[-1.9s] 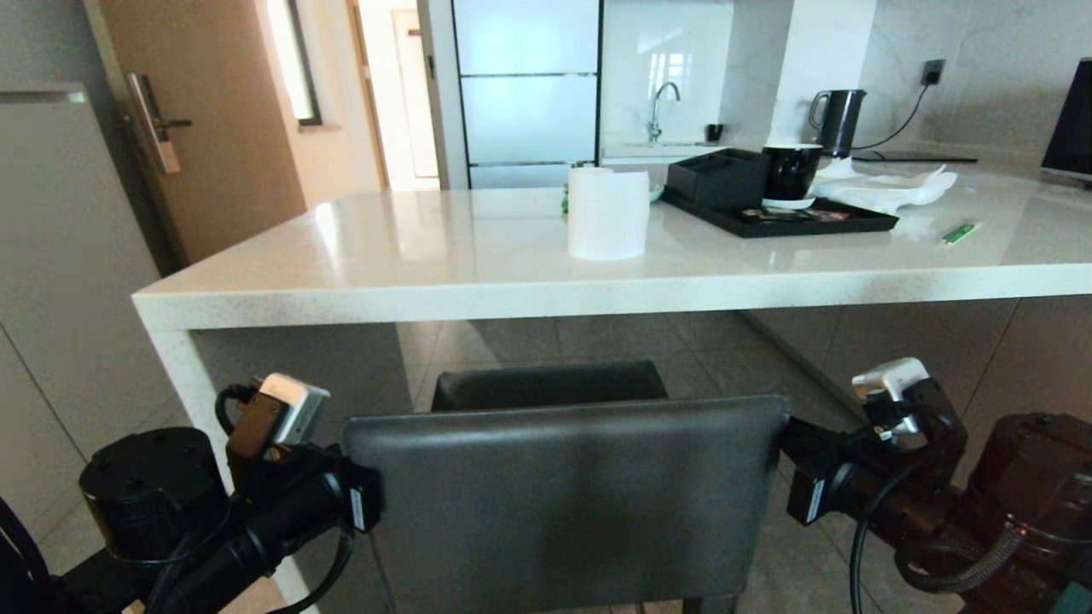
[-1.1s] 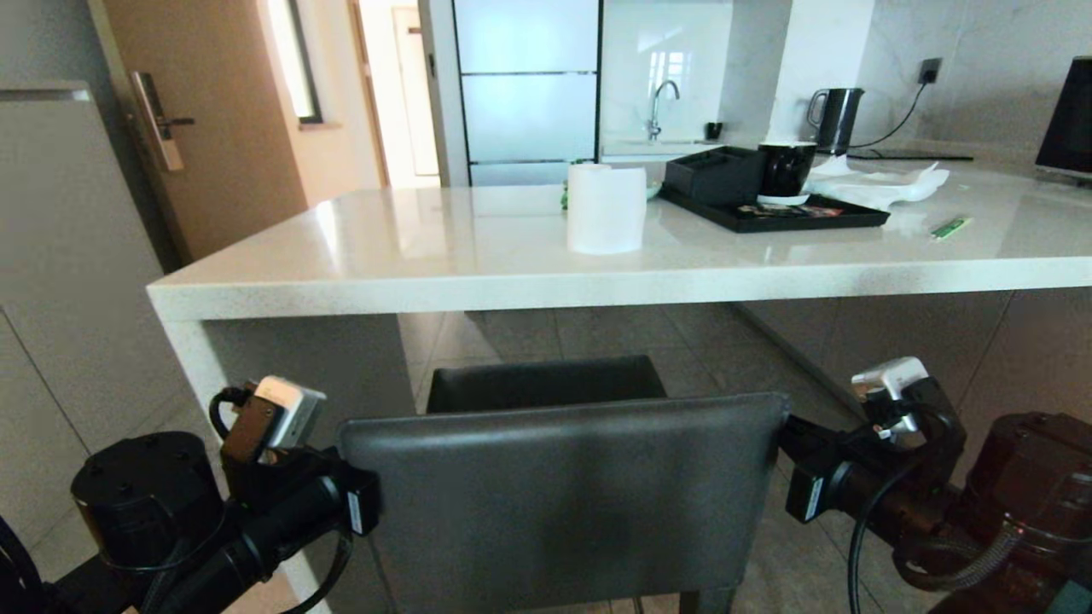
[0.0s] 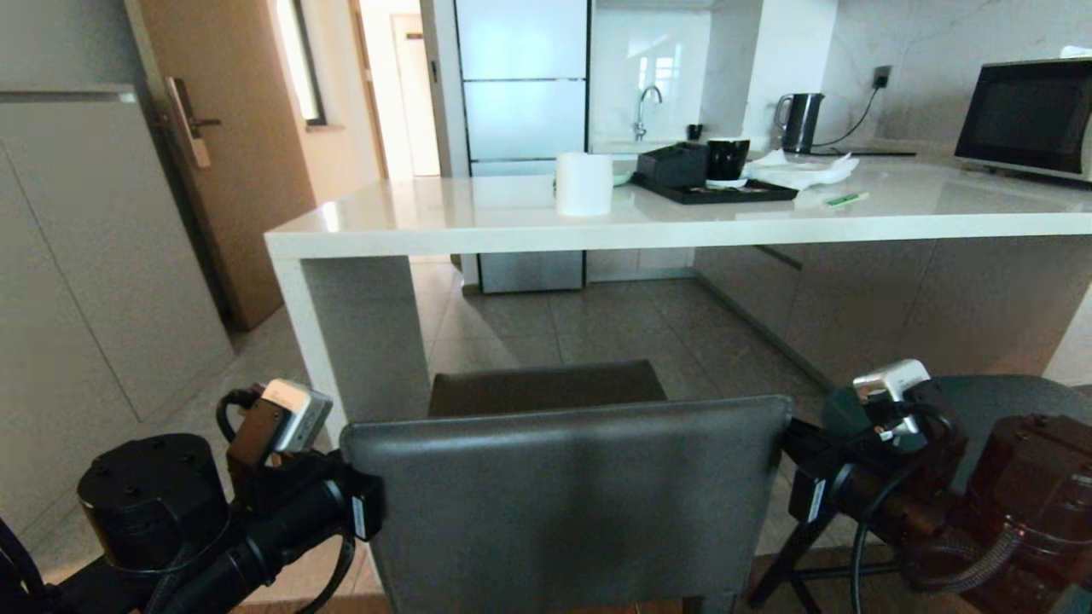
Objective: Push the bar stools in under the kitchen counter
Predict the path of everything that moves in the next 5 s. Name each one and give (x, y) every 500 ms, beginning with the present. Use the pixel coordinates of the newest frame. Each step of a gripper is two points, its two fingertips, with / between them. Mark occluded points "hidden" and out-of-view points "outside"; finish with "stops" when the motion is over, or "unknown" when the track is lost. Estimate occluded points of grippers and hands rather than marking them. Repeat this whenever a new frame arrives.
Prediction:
teal leather bar stool: (969, 508) (940, 476) stops
left gripper: (427, 466)/(420, 483) (427, 467)/(420, 484) (428, 466)/(421, 483) (426, 458)/(419, 475) (421, 457)/(414, 474) (411, 463)/(404, 480) (385, 463)/(378, 479) (316, 453)/(310, 466) (248, 444)/(242, 454) (150, 455)/(147, 465) (34, 434)/(31, 443)
right gripper: (746, 411)/(742, 423) (746, 413)/(742, 425) (744, 412)/(741, 424) (733, 411)/(730, 422) (724, 410)/(720, 422) (721, 413)/(718, 425) (748, 418)/(745, 430) (828, 419)/(824, 430) (908, 419)/(903, 430) (1007, 426)/(1003, 436) outside

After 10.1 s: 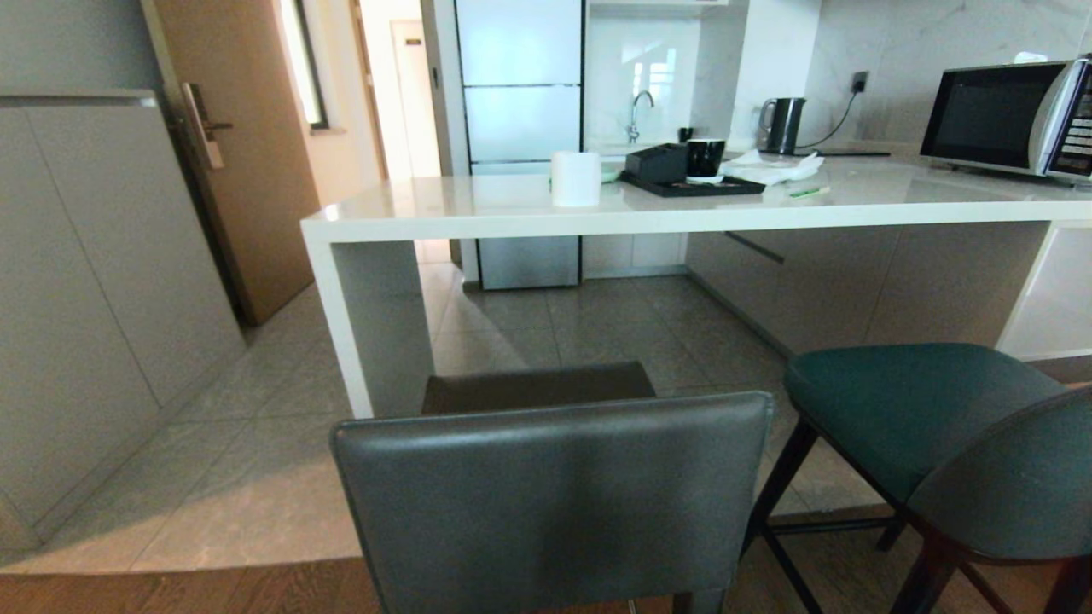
gray leather bar stool: (549, 495) (545, 496) (465, 496) (365, 496) (285, 494) (223, 491) (196, 489) (169, 487) (152, 486) stops
teal leather bar stool: (935, 472) (932, 474) (915, 475) (890, 478) (859, 478) (810, 479) (724, 481) (638, 482) (581, 483) (565, 483) (565, 483)

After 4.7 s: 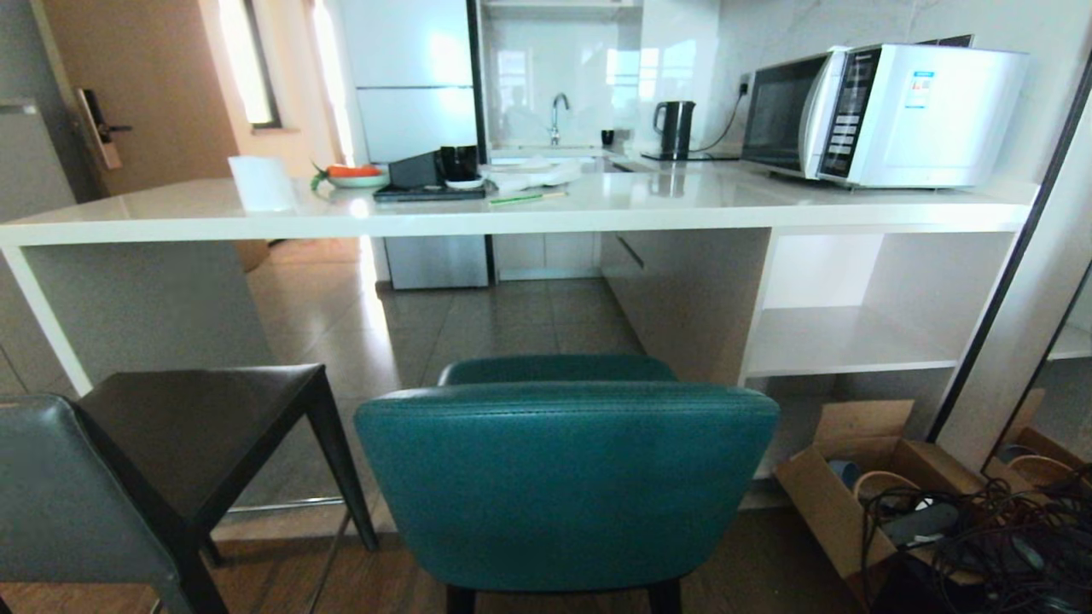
left gripper: outside outside outside outside outside (126, 438)/(131, 447) (171, 438)/(176, 446) (256, 437)/(260, 446) (331, 437)/(334, 445) (337, 443)/(340, 451) (347, 451)/(351, 458)
right gripper: outside outside outside outside outside outside outside outside (846, 434)/(842, 442) (806, 439)/(803, 448) (772, 448)/(769, 456)

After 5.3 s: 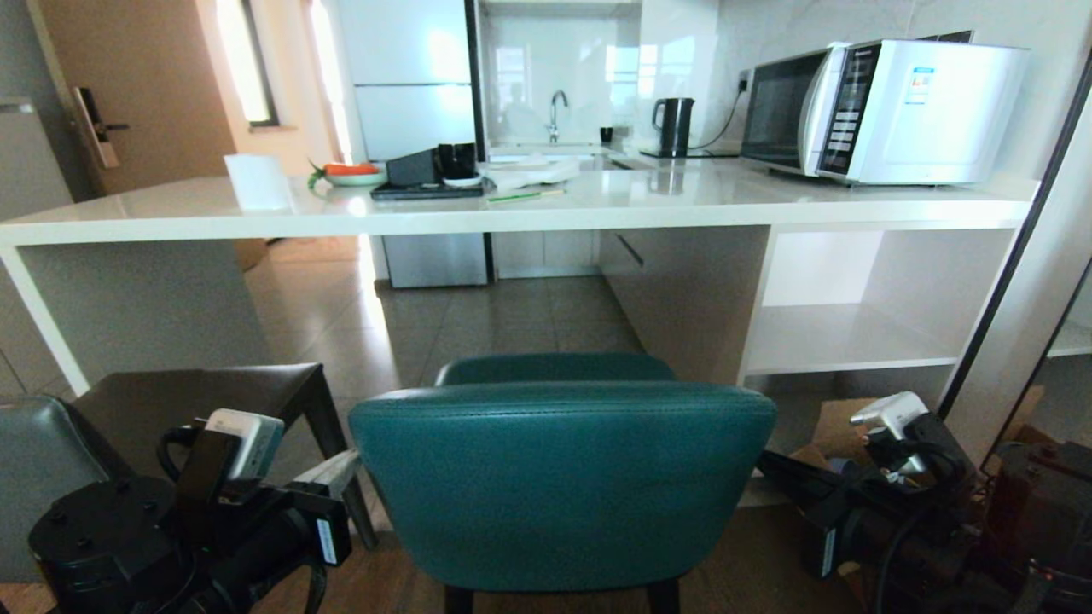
teal leather bar stool: (561, 483) (533, 470) (526, 459) (517, 451) (510, 447) (512, 445) (492, 443) stops
left gripper: (357, 452)/(360, 459) (373, 460)/(376, 468) (393, 459)/(396, 468) (397, 470)/(401, 478) (404, 467)/(407, 475) (415, 460)/(419, 469) (399, 459)/(403, 467) (391, 458)/(394, 466) (412, 471)/(416, 479) (424, 486)/(428, 494) (359, 466)/(362, 474)
right gripper: (761, 452)/(758, 460) (705, 424)/(702, 433) (677, 408)/(673, 416) (659, 387)/(656, 396) (663, 383)/(660, 392) (677, 387)/(673, 396) (647, 368)/(644, 377) (639, 368)/(638, 377) (657, 370)/(654, 378) (658, 378)/(654, 387) (655, 387)/(653, 395)

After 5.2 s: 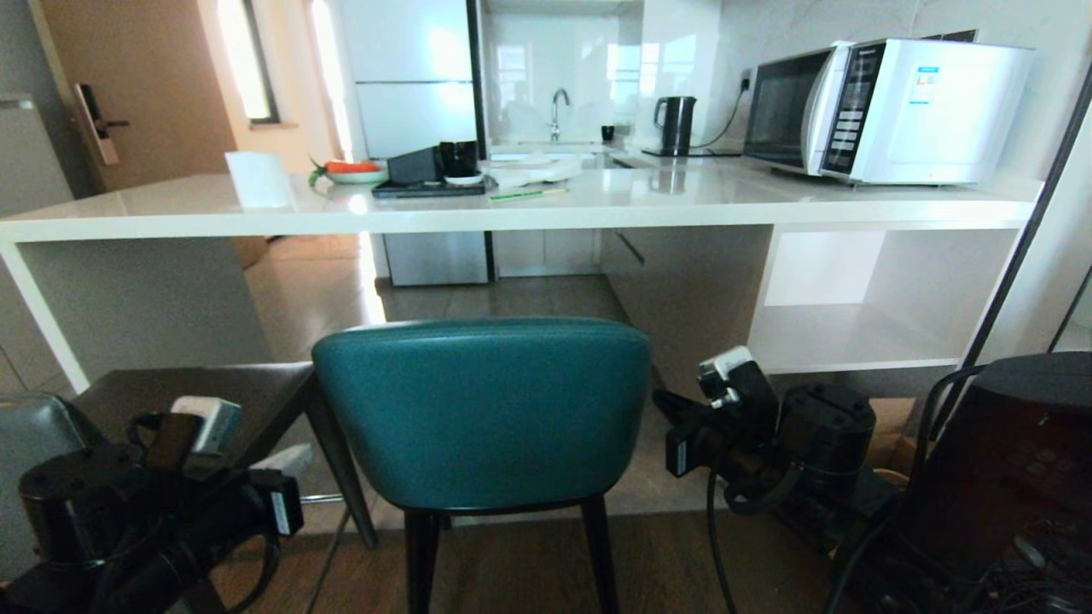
gray leather bar stool: (147, 486) (147, 486) (147, 486) (147, 486) (147, 486) (147, 486) (147, 486) (147, 486) (143, 492) (129, 515) (109, 551)
teal leather bar stool: (486, 449) (486, 449) (499, 445) (528, 442) (532, 440) (527, 437) stops
left gripper: (307, 445)/(311, 454) (318, 367)/(322, 375) (361, 361)/(364, 369) (402, 368)/(405, 377) stops
right gripper: (655, 389)/(653, 397) (646, 365)/(644, 373) (650, 358)/(648, 367) (661, 348)/(657, 357) (669, 353)/(665, 362) (660, 348)/(657, 356) stops

